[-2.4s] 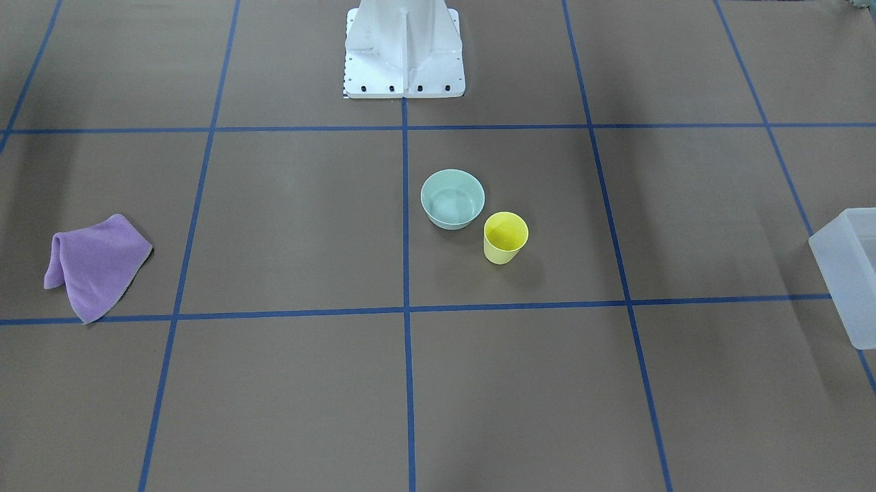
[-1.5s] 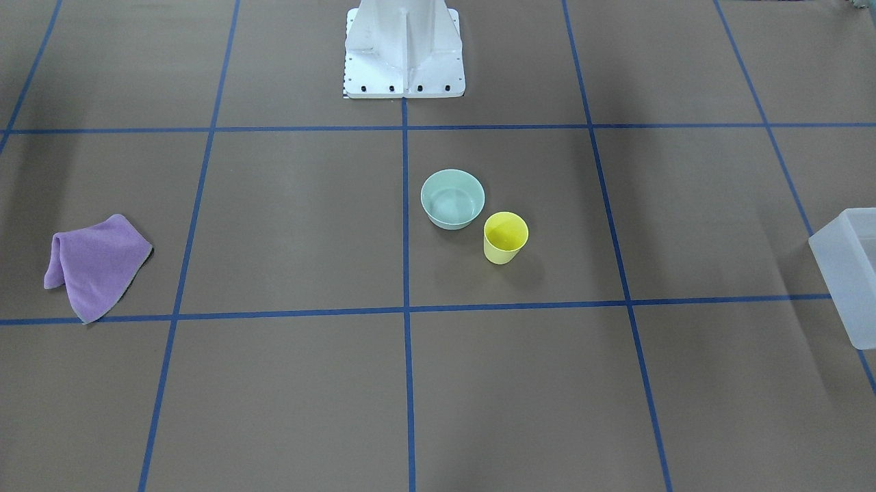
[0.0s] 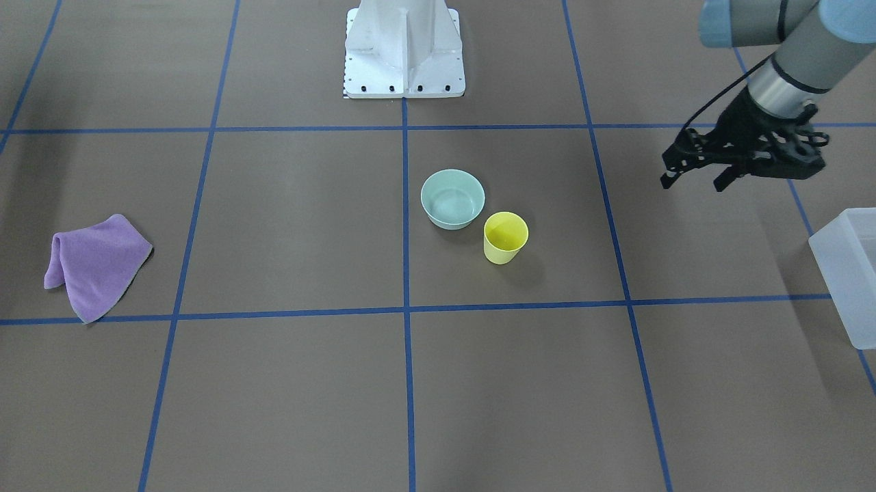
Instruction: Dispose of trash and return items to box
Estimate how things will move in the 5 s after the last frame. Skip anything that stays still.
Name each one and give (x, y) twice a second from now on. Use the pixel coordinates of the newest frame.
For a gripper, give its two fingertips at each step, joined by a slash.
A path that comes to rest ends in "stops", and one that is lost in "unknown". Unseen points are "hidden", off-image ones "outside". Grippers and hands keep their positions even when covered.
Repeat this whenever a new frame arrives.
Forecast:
yellow cup: (505, 238) (505, 238) (505, 238) (505, 238) (506, 237) (522, 232) (532, 228) hidden hidden hidden hidden
robot's left gripper: (717, 189)/(668, 186) (640, 187)/(590, 190) (583, 201)/(534, 206) (561, 227)/(515, 231) (545, 232)/(511, 234) (525, 230)/(523, 230) (610, 221)/(609, 221) (838, 223)/(836, 222) outside outside outside

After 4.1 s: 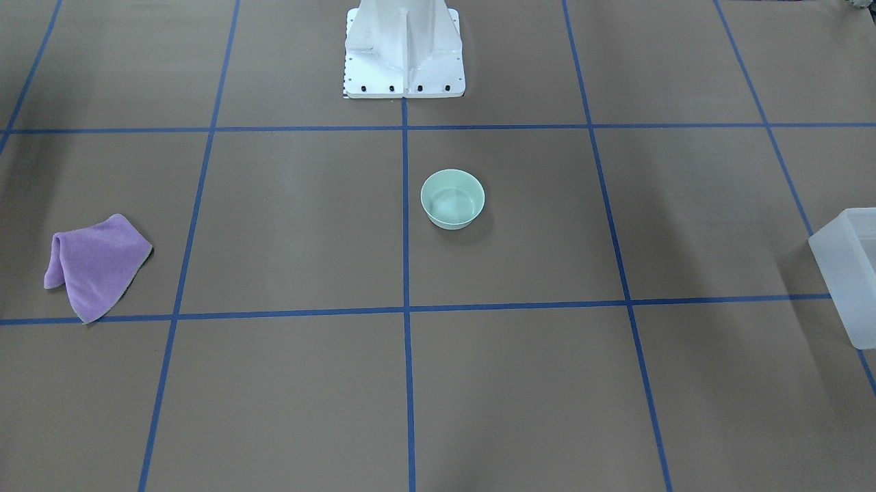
robot's left gripper: outside outside outside outside outside outside outside/(830, 233) (634, 183)/(586, 185) (533, 172)/(488, 178) (505, 191)/(466, 197) (488, 195)/(468, 198)

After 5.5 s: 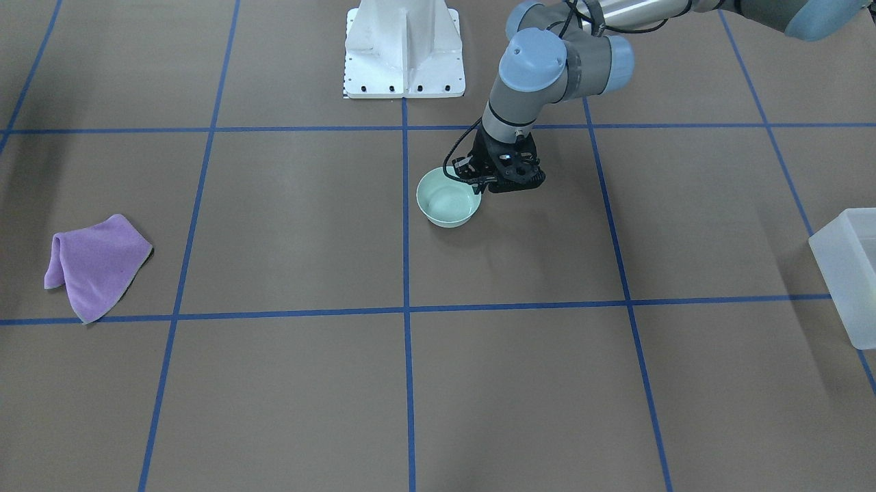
mint green bowl: (448, 197) (548, 179) hidden hidden hidden hidden hidden hidden hidden hidden hidden
robot's left gripper: (477, 191)/(477, 191) (573, 175)/(572, 175) (794, 198)/(793, 198) outside outside outside outside outside outside outside outside/(858, 250)

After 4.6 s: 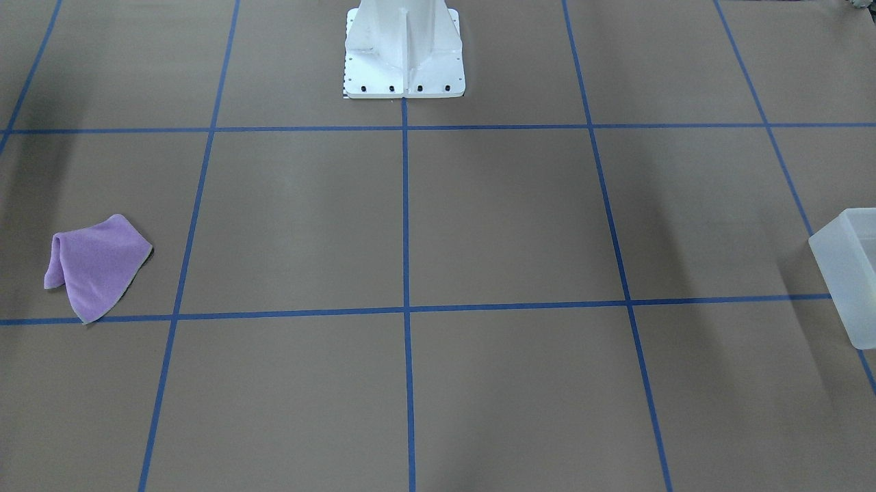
robot's left gripper: outside (870, 231)/(834, 235) (844, 205)/(809, 209) (844, 204)/(808, 208) (844, 204)/(808, 208) (844, 204)/(808, 208) (844, 204)/(808, 208) (844, 204)/(808, 207) (840, 204)/(804, 208) (843, 204)/(803, 206) (847, 202)/(803, 203)
robot's right gripper: outside outside (60, 219)/(5, 237) (88, 230)/(35, 251) (75, 241)/(60, 246) (5, 234)/(3, 235) outside outside outside outside outside

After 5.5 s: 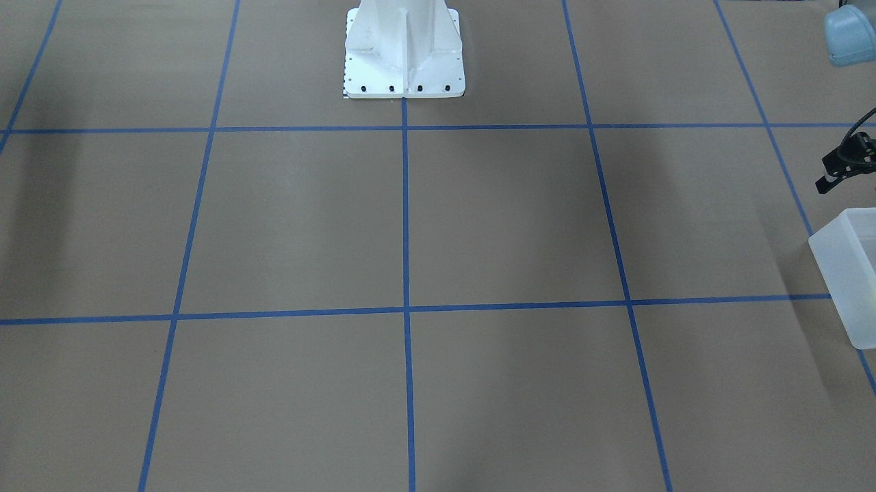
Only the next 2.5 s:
robot's left gripper: (875, 196)/(820, 190) outside/(837, 186) outside/(841, 179) outside/(827, 181) outside/(829, 169) outside/(833, 167)

